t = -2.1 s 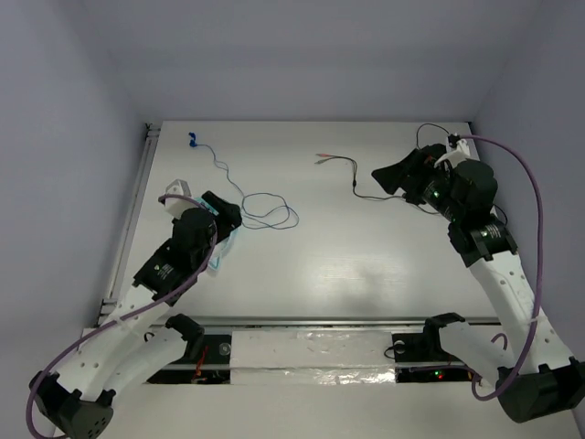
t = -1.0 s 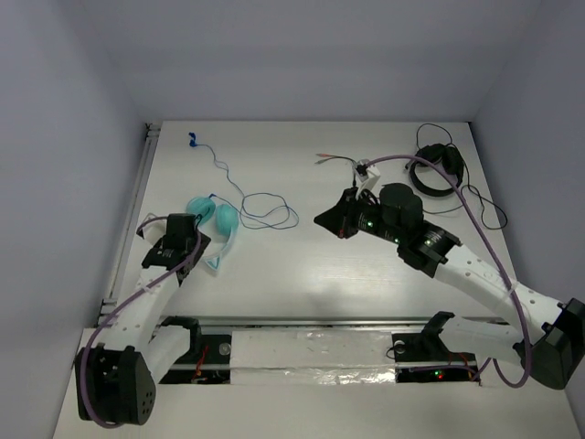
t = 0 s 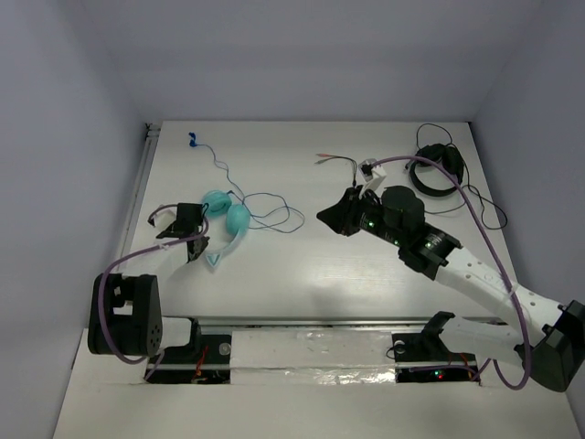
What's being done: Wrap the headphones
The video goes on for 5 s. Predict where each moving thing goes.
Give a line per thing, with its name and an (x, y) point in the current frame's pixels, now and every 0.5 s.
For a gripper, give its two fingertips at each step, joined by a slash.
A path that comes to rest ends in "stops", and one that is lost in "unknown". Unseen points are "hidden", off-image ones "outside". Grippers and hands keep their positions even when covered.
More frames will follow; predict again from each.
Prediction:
teal cat-ear headphones with blue cable: (216, 227) (228, 181) (245, 160) (251, 146) (254, 140) (261, 141) (266, 145) (271, 143) (268, 155) (289, 207) (289, 226)
robot's left gripper: (196, 249)/(196, 249) (194, 197)/(194, 197) (211, 169)/(211, 169) (216, 154)/(216, 154) (219, 148)/(219, 148) (227, 150)/(227, 150) (235, 155)/(235, 155) (239, 156)/(239, 156) (235, 165)/(235, 165) (261, 219)/(261, 219) (253, 221)/(253, 221)
robot's right gripper: (316, 215)/(319, 214) (293, 211)/(299, 207) (282, 210)/(293, 197) (271, 212)/(278, 199) (265, 205)/(272, 194) (255, 194)/(262, 184) (251, 188)/(251, 186) (258, 223)/(258, 223) (261, 274)/(261, 274) (277, 262)/(277, 262) (304, 241)/(304, 241)

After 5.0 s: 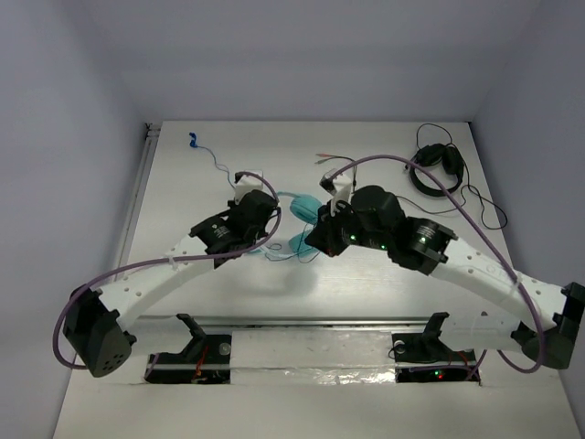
teal cat-ear headphones with blue cable: (289, 226) (285, 135) (292, 110) (307, 103) (311, 100) (311, 94) (273, 92) (264, 154) (288, 219) (291, 216) (290, 238)
robot's left gripper: (253, 221)/(253, 221) (243, 139)/(243, 139) (242, 106)/(242, 106) (258, 94)/(258, 94) (261, 90)/(261, 90) (261, 89)/(261, 89) (233, 109)/(233, 109) (229, 163)/(229, 163) (259, 223)/(259, 223) (256, 211)/(256, 211) (258, 225)/(258, 225)
robot's right gripper: (304, 241)/(304, 241) (314, 264)/(314, 264) (321, 244)/(342, 233) (289, 222)/(307, 210) (273, 223)/(288, 212) (274, 217)/(274, 217) (281, 292)/(281, 292) (291, 289)/(291, 289) (294, 277)/(294, 277) (317, 280)/(317, 280) (334, 262)/(334, 262)

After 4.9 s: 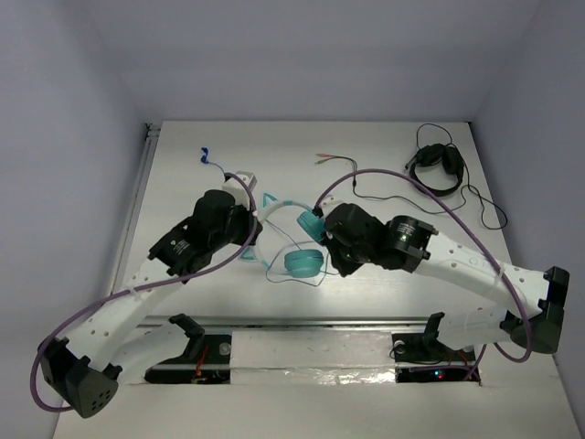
teal cat-ear headphones with blue cable: (290, 238) (289, 238) (292, 250) (297, 251) (302, 219) (301, 188) (283, 148) (266, 170) (285, 224) (288, 237) (301, 249)
robot's left gripper: (259, 226)/(259, 226) (258, 227)/(258, 227) (263, 235)/(263, 235) (271, 236)/(271, 236) (271, 202)/(271, 202) (264, 180)/(264, 180) (246, 154)/(246, 154) (227, 179)/(227, 179) (246, 222)/(246, 222) (248, 228)/(248, 228) (269, 237)/(269, 237)
robot's right gripper: (334, 263)/(334, 263) (336, 242)/(336, 242) (346, 214)/(346, 214) (334, 210)/(334, 210) (319, 231)/(319, 231) (298, 232)/(298, 232) (283, 262)/(283, 262) (289, 291)/(289, 291) (311, 257)/(311, 257) (332, 241)/(332, 241) (329, 211)/(329, 211)

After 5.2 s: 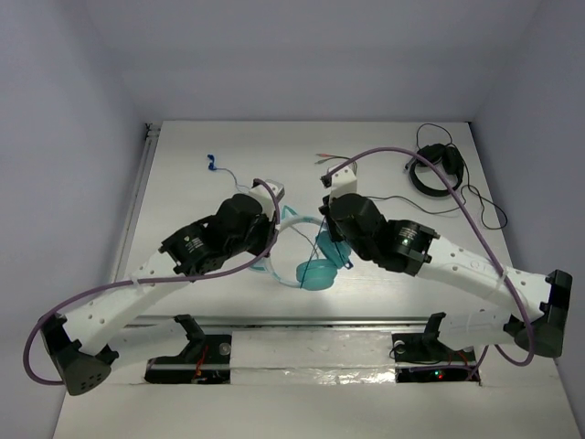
teal cat-ear headphones with blue cable: (305, 252) (308, 258) (313, 250) (317, 229) (323, 212) (333, 203) (333, 187) (330, 179) (328, 178) (325, 164) (311, 143)
robot's left gripper: (274, 237)/(274, 237) (279, 240)/(279, 240) (286, 236)/(286, 236) (285, 207)/(285, 207) (288, 194)/(288, 194) (299, 181)/(299, 181) (303, 178)/(303, 178) (291, 154)/(291, 154) (290, 159)/(290, 159) (287, 146)/(287, 146) (271, 131)/(271, 131)
robot's right gripper: (330, 212)/(330, 212) (331, 213)/(331, 213) (323, 208)/(324, 207) (298, 222)/(302, 217) (285, 217)/(291, 213) (275, 212)/(279, 208) (275, 200)/(275, 200) (287, 228)/(296, 224) (271, 194)/(283, 187) (271, 194)/(271, 194) (276, 237)/(276, 237)

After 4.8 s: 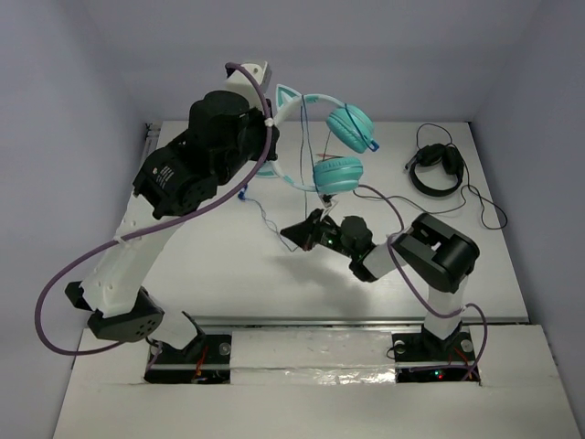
teal cat-ear headphones with blue cable: (319, 143) (299, 154) (280, 205) (286, 242) (301, 245) (302, 253) (313, 229) (316, 208) (321, 177) (300, 177) (297, 222)
robot's left gripper: (275, 131)/(275, 131) (253, 143)/(253, 143) (241, 194)/(241, 194) (249, 224)/(249, 224) (267, 231)/(267, 231) (272, 234)/(272, 234) (278, 209)/(278, 209) (282, 190)/(282, 190) (278, 166)/(278, 166) (258, 164)/(258, 164) (258, 219)/(258, 219)
robot's right gripper: (280, 230)/(280, 230) (271, 254)/(271, 254) (290, 267)/(290, 267) (317, 236)/(317, 236) (335, 208)/(335, 208) (336, 197)/(337, 197) (305, 226)/(306, 226) (285, 231)/(287, 229) (287, 244)/(289, 243) (275, 295)/(275, 295) (292, 283)/(292, 283)

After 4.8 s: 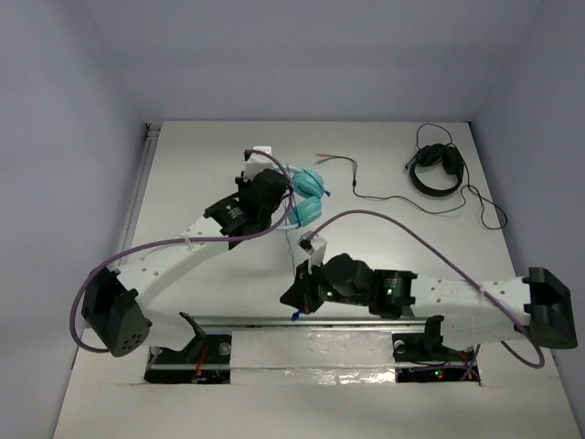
teal cat-ear headphones with blue cable: (292, 198) (304, 258) (312, 258) (317, 258) (317, 265) (311, 270) (313, 241) (311, 216) (296, 212) (287, 214) (287, 214)
robot's left gripper: (254, 194)/(254, 194) (274, 245)/(274, 245) (286, 253)/(286, 253) (287, 248)/(287, 248) (287, 245)/(287, 245) (281, 252)/(281, 252) (277, 239)/(277, 239) (281, 207)/(281, 207) (262, 210)/(262, 210) (247, 202)/(261, 199) (217, 184)/(246, 178)
robot's right gripper: (280, 297)/(280, 297) (315, 260)/(315, 260) (340, 224)/(340, 224) (331, 209)/(331, 209) (330, 212)/(333, 211) (326, 220)/(337, 216) (343, 223)/(343, 223) (373, 220)/(373, 220) (362, 233)/(363, 233) (357, 227)/(381, 227) (381, 206)/(402, 208)

